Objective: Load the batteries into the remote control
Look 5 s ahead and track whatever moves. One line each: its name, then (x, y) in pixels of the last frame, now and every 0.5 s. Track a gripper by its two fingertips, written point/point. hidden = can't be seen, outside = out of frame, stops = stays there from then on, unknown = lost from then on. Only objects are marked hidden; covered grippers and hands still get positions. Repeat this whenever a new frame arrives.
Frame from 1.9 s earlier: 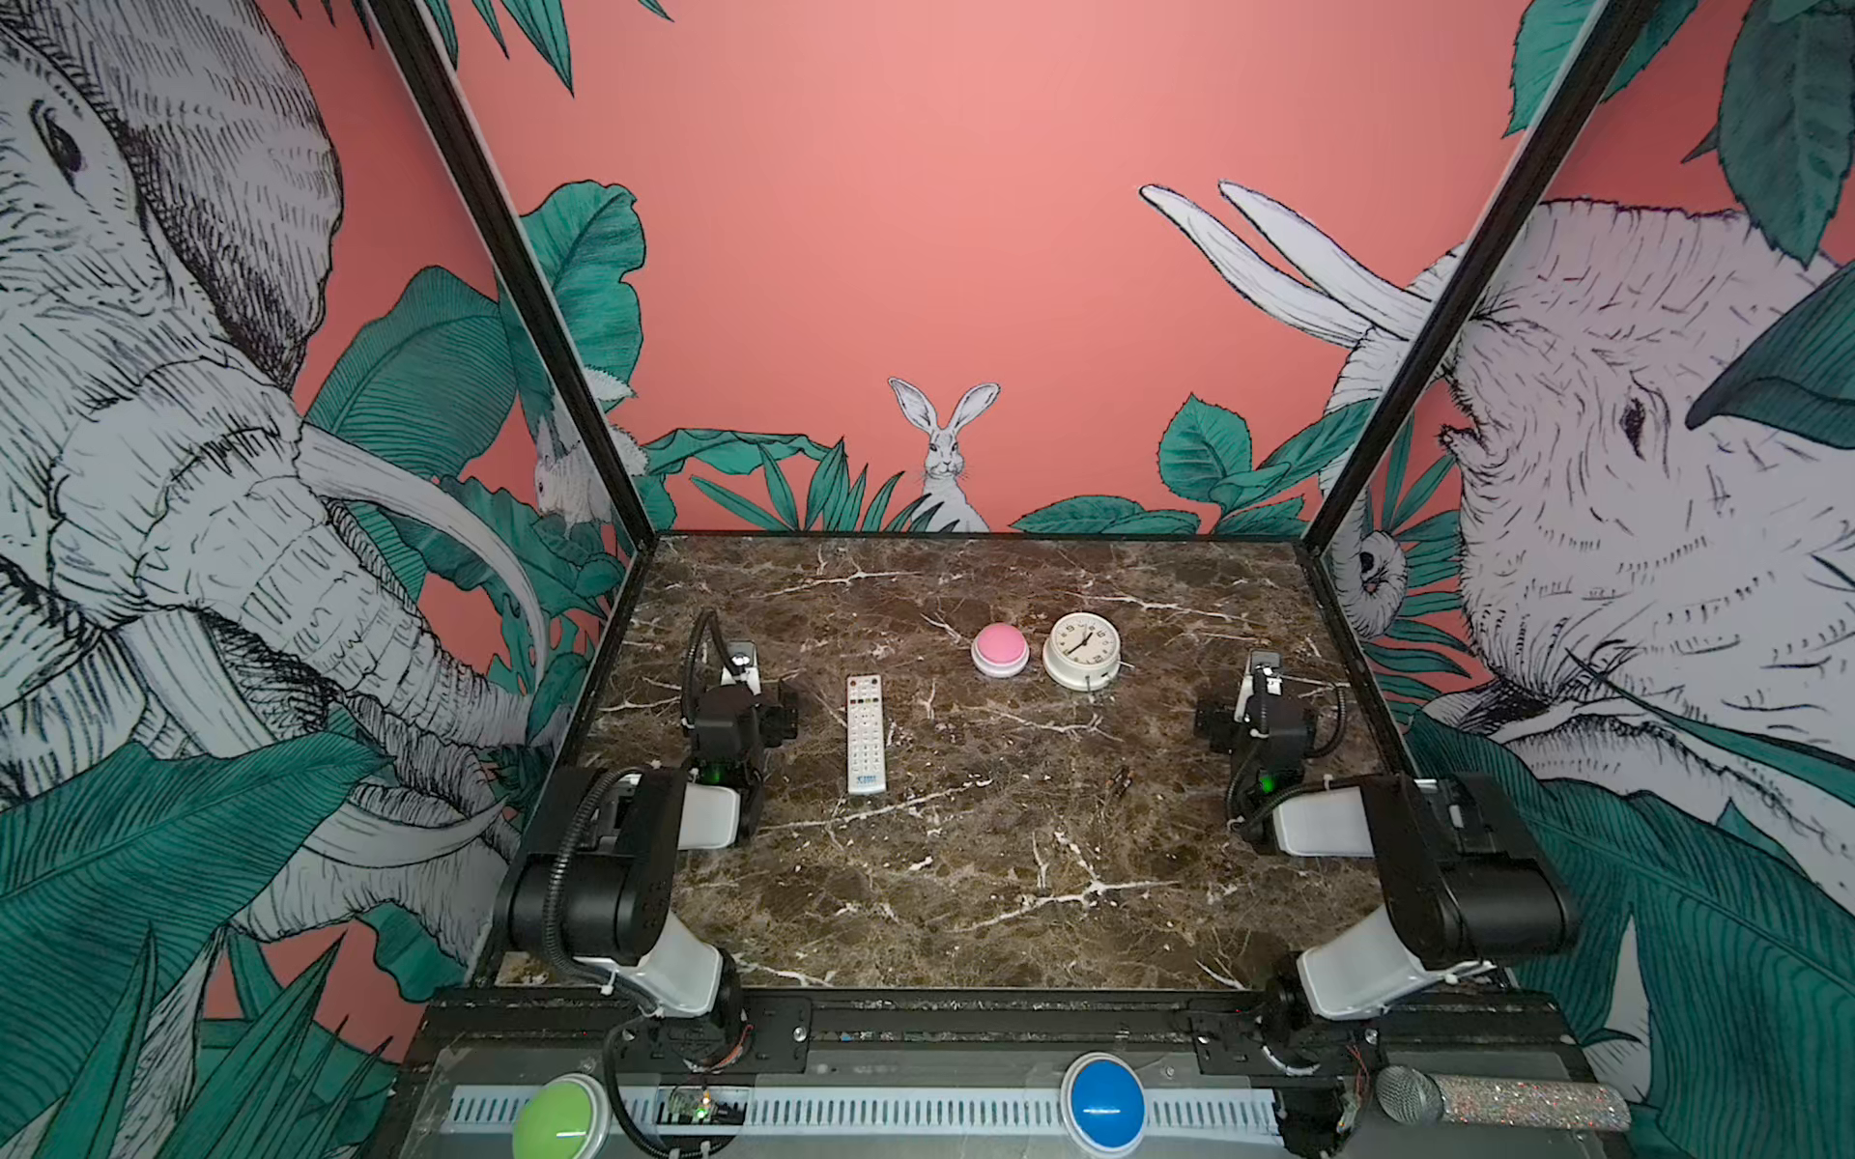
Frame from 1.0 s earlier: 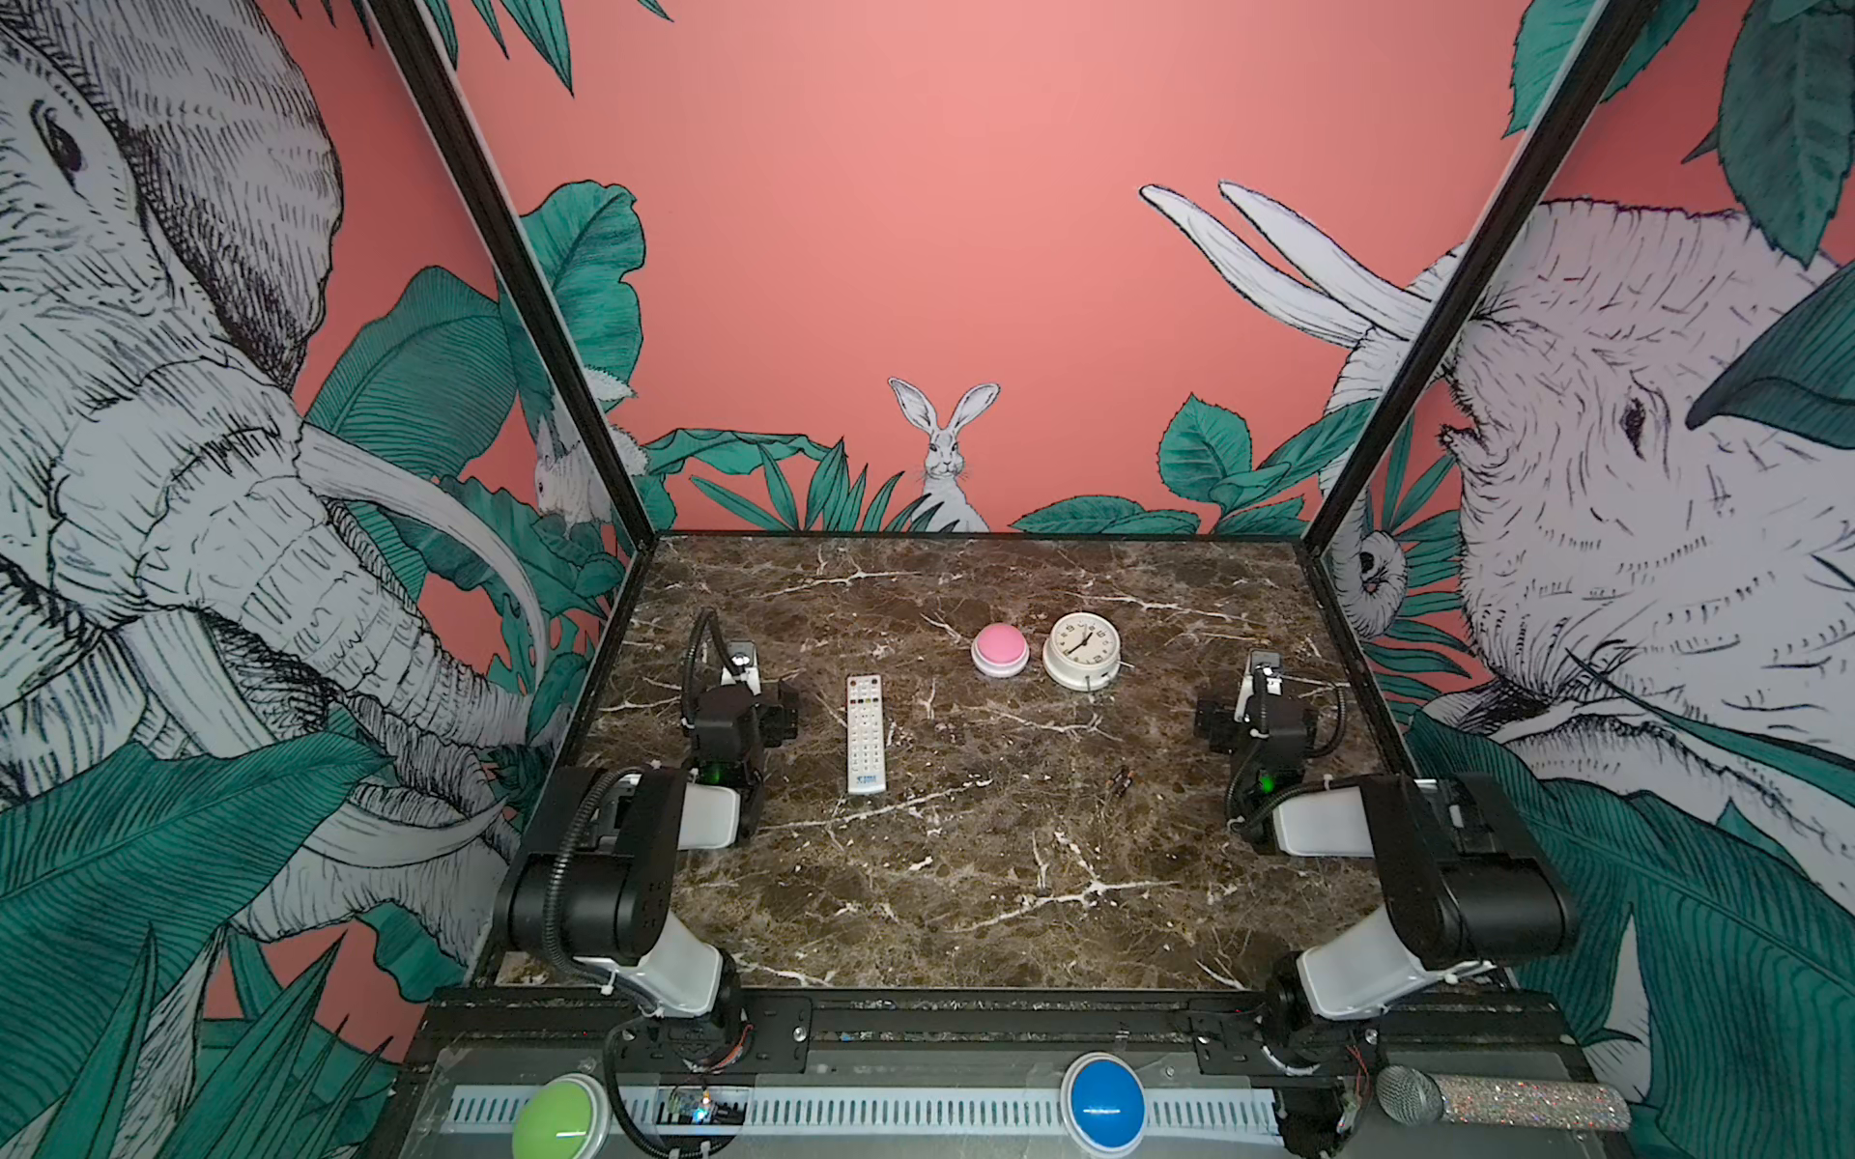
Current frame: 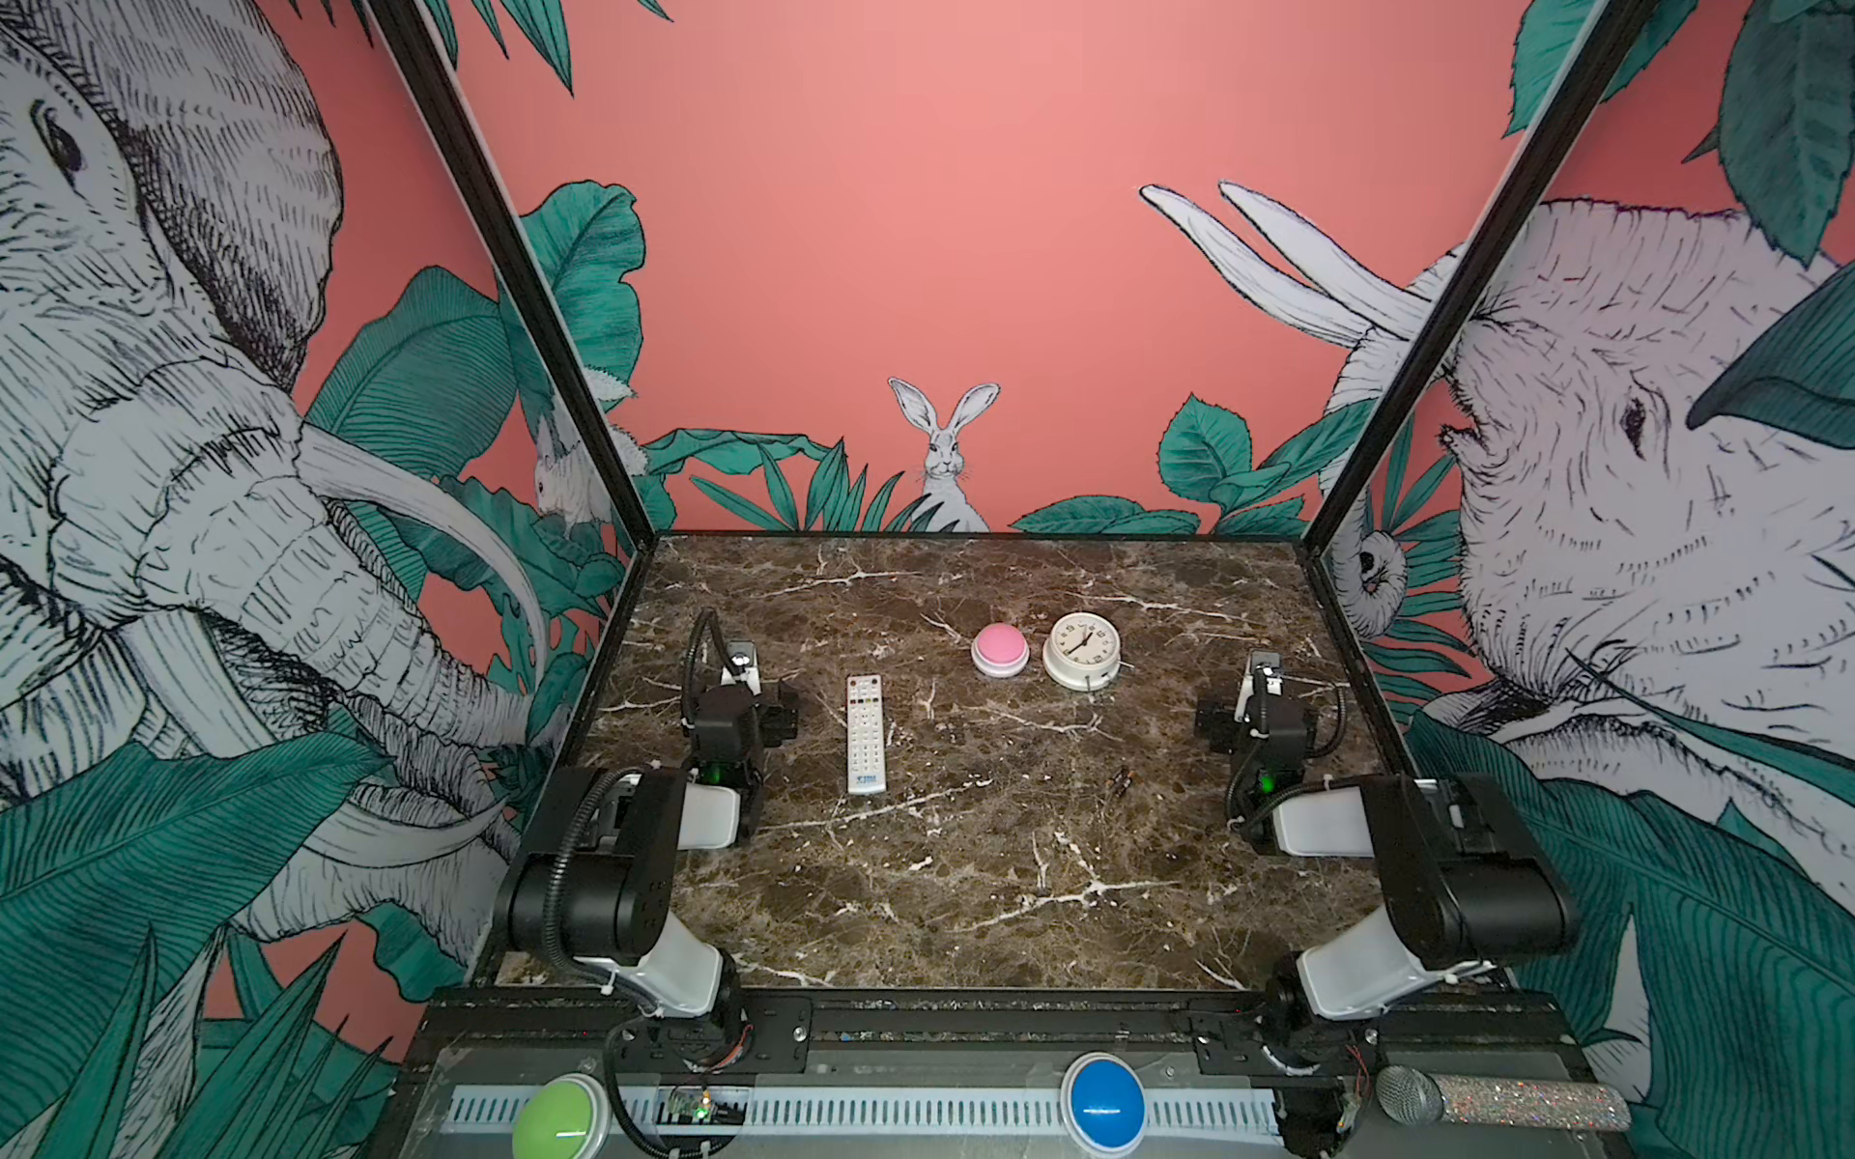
robot's left gripper: (707, 684)/(776, 683) (702, 678)/(773, 676) (693, 667)/(767, 658) (757, 684)/(827, 672) (812, 714)/(881, 713) (829, 716)/(894, 716) (840, 718)/(902, 718) (844, 719)/(897, 719) (851, 717)/(891, 717) stops
robot's right gripper: (1214, 688)/(1285, 699) (1220, 681)/(1292, 693) (1216, 655)/(1291, 666) (1158, 669)/(1231, 669) (1107, 704)/(1177, 694) stops

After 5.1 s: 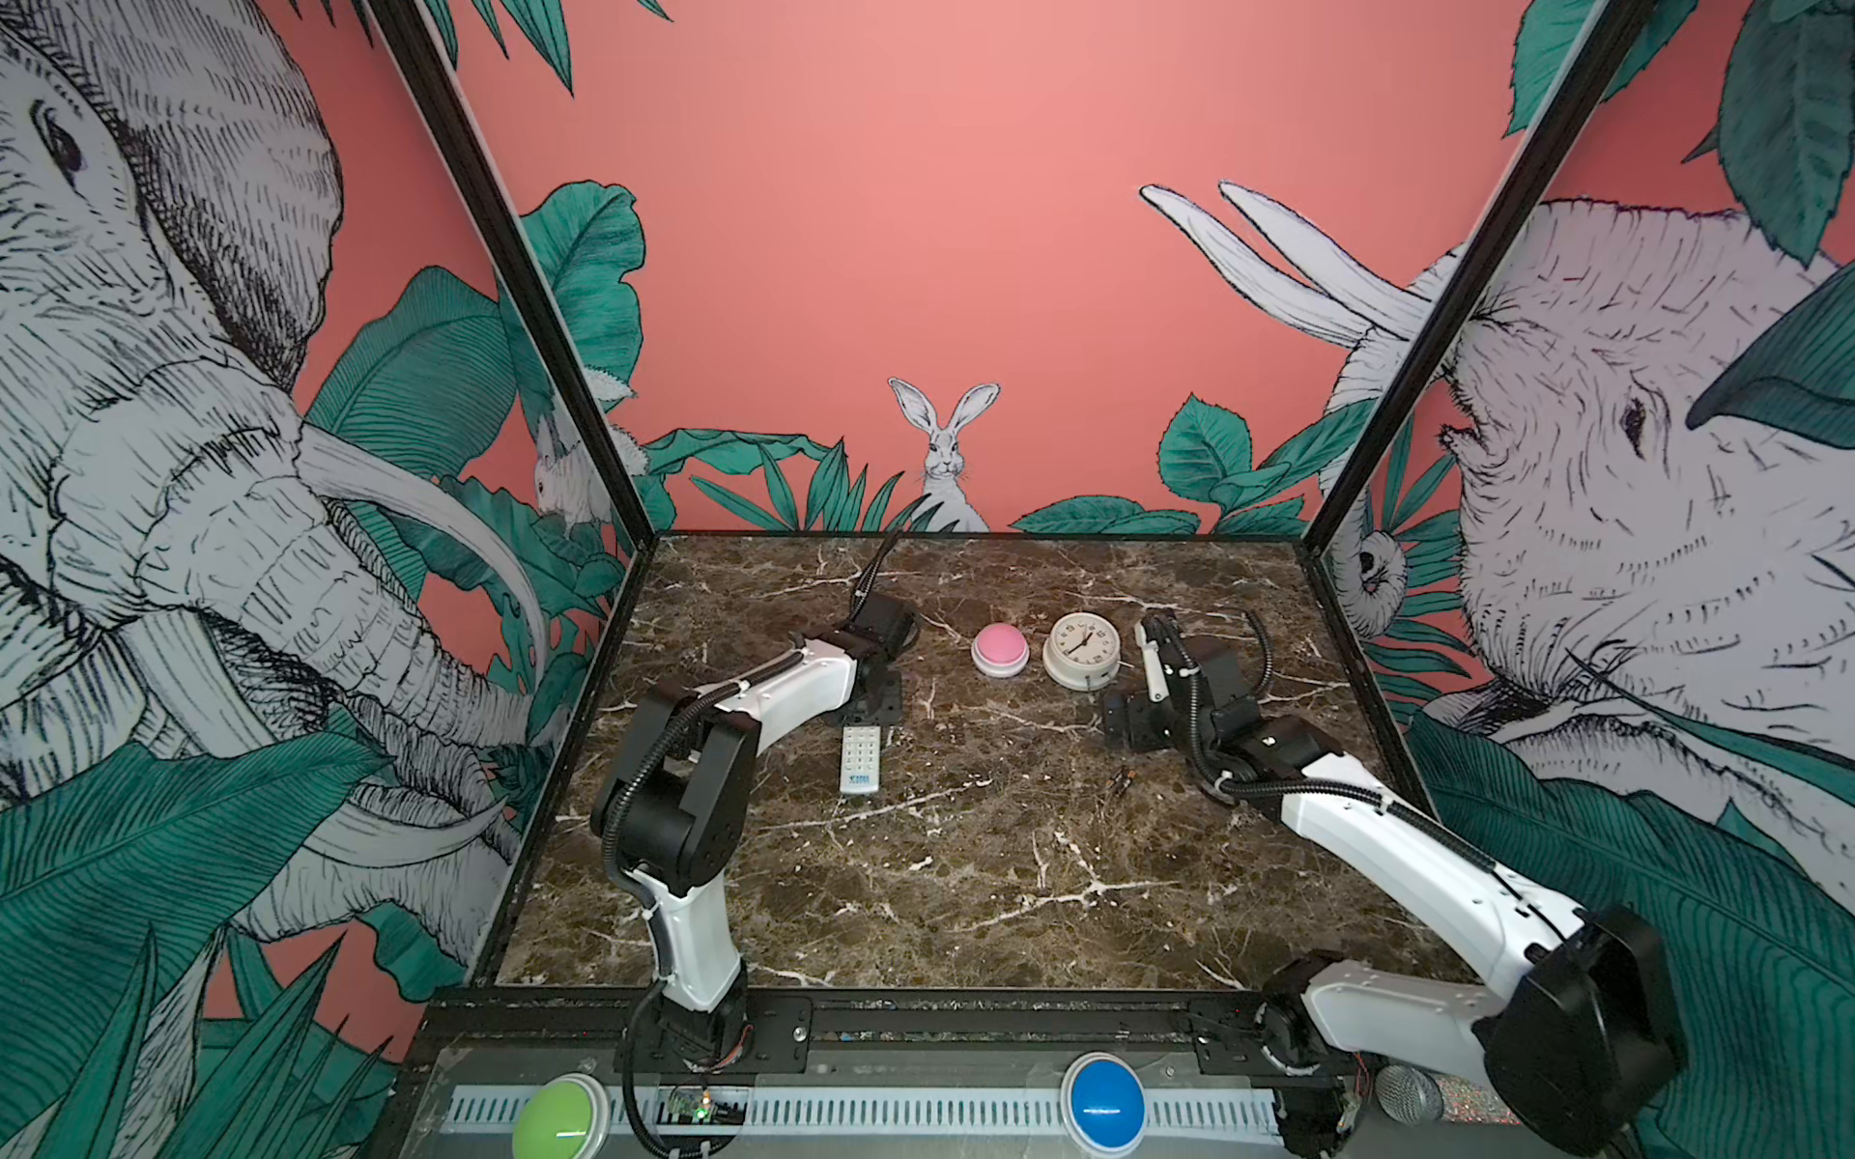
white remote control: (864, 733) (870, 713) (899, 672) (940, 633) (956, 624) (968, 617) (977, 621) (987, 625) (998, 628) (1016, 624) (1018, 628)
robot's left gripper: (849, 710)/(881, 709) (856, 684)/(889, 683) (890, 648)/(921, 647) (935, 606)/(959, 609) (953, 591)/(972, 597) (966, 584)/(980, 593) (992, 597)/(1001, 611) (998, 599)/(1006, 613) (998, 596)/(1007, 612) (963, 585)/(1002, 605) (950, 589)/(990, 602)
robot's right gripper: (1100, 700)/(1169, 690) (1094, 704)/(1162, 692) (1041, 682)/(1093, 662) (1007, 697)/(1037, 663) (997, 709)/(1014, 666) (991, 696)/(1000, 654) (976, 702)/(979, 661) (975, 698)/(970, 665) (974, 693)/(969, 672) (987, 675)/(1001, 657) (995, 682)/(1019, 664)

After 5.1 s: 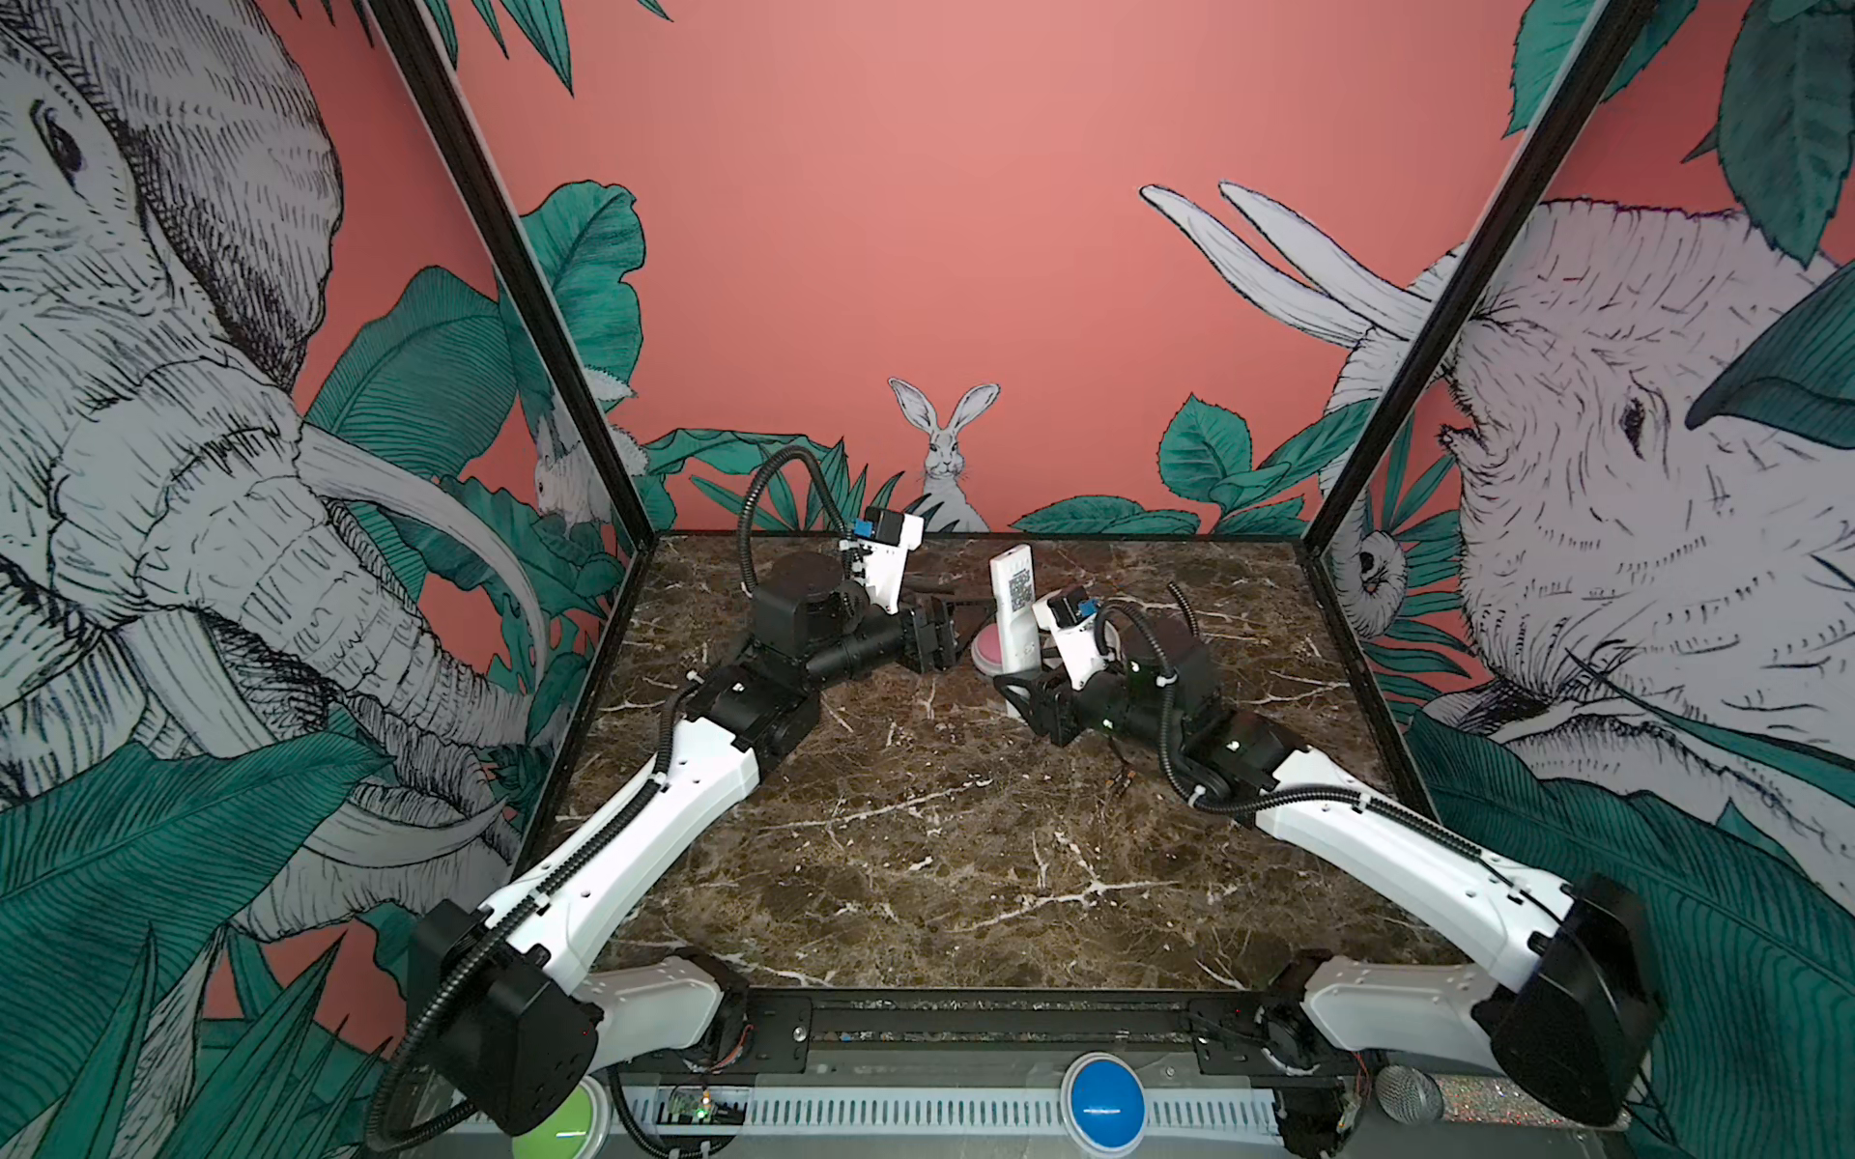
white remote control: (1017, 629) (1012, 629) (1006, 629) (1003, 629) (999, 629) (995, 635) (983, 652) (977, 677) stops
robot's left gripper: (956, 592)/(994, 605) (981, 594)/(1013, 604) (986, 588)/(1014, 594) (993, 588)/(1014, 591) (999, 591)/(1011, 592) (998, 596)/(1008, 597) (987, 610)/(996, 611) (987, 628)/(995, 629) stops
robot's right gripper: (996, 682)/(1021, 664) (994, 683)/(1020, 665) (986, 683)/(1012, 666) (982, 684)/(1009, 668) (980, 685)/(1006, 669) (971, 695)/(1006, 673) (971, 731)/(1014, 676) (984, 800)/(1004, 714) (979, 811)/(990, 719) (970, 803)/(980, 711) (966, 798)/(978, 707)

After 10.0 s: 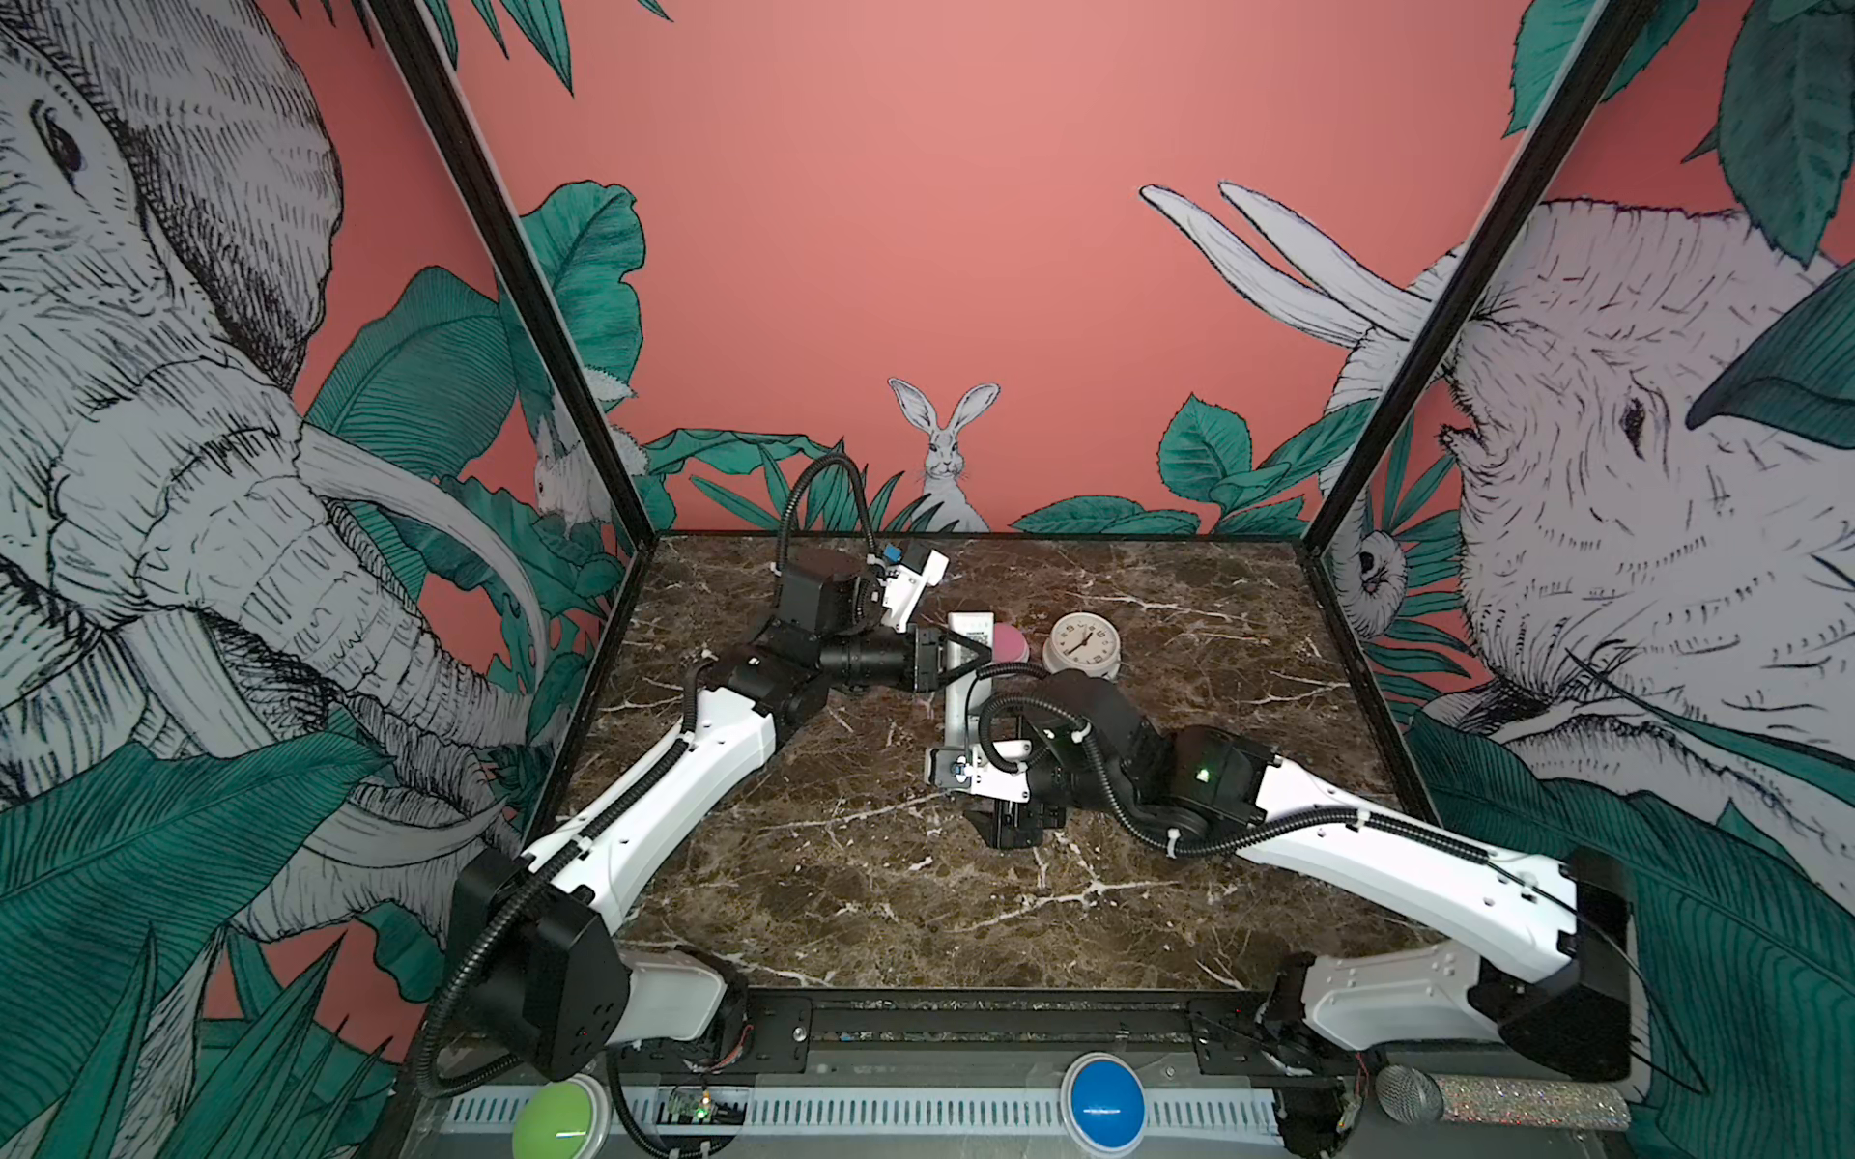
white remote control: (965, 701) (963, 694) (956, 682) (941, 675) stops
robot's left gripper: (981, 653)/(988, 654) (981, 649)/(988, 650) (959, 636)/(967, 634) (937, 629)/(947, 627) stops
robot's right gripper: (964, 813)/(971, 722) (969, 805)/(980, 714) (962, 715)/(1017, 656) (955, 706)/(1008, 681) (942, 708)/(984, 693) (938, 706)/(970, 695) stops

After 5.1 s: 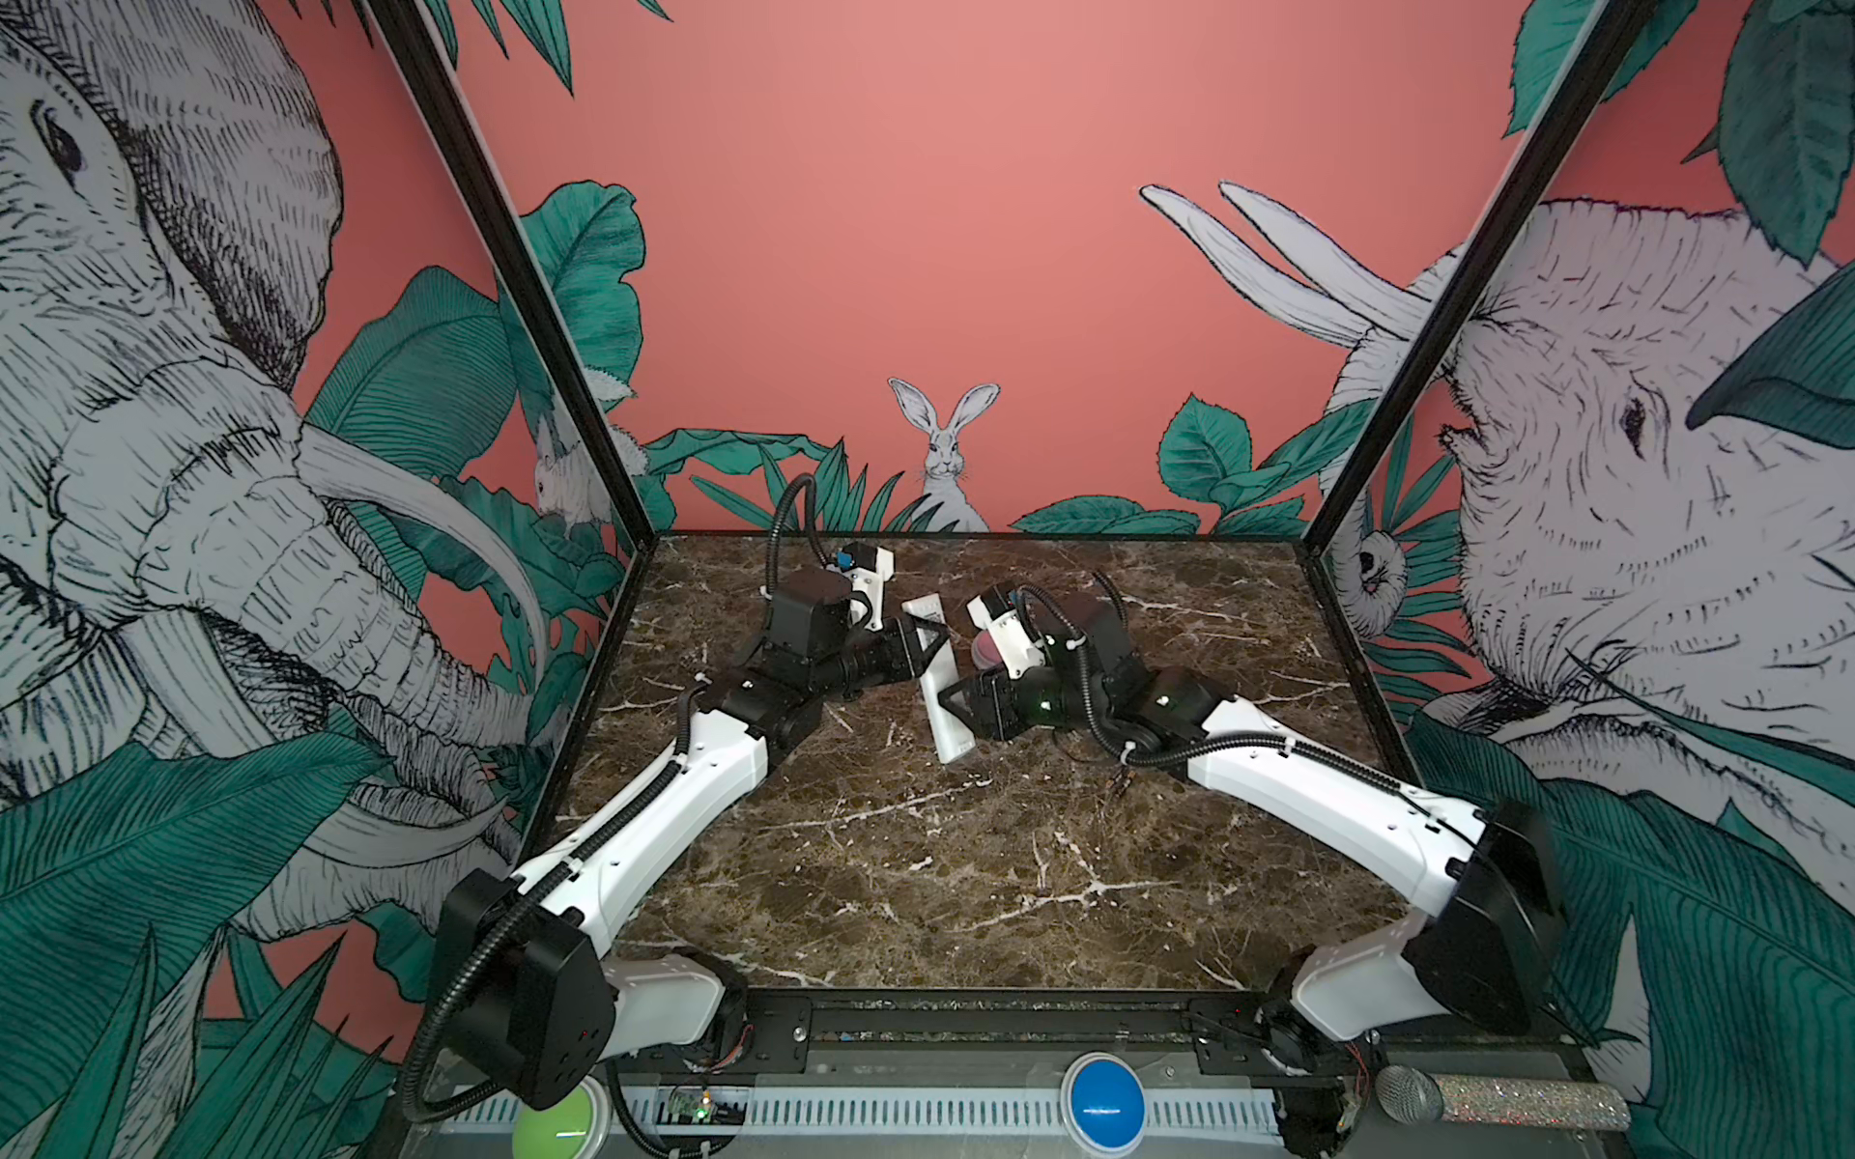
white remote control: (939, 678) (942, 679) (950, 682) (965, 696) stops
robot's left gripper: (937, 633)/(946, 630) (939, 633)/(948, 631) (949, 634)/(957, 632) (973, 652)/(980, 650) stops
robot's right gripper: (940, 698)/(966, 688) (943, 704)/(970, 692) (974, 727)/(1003, 690) (994, 784)/(1007, 715) (982, 777)/(987, 707) stops

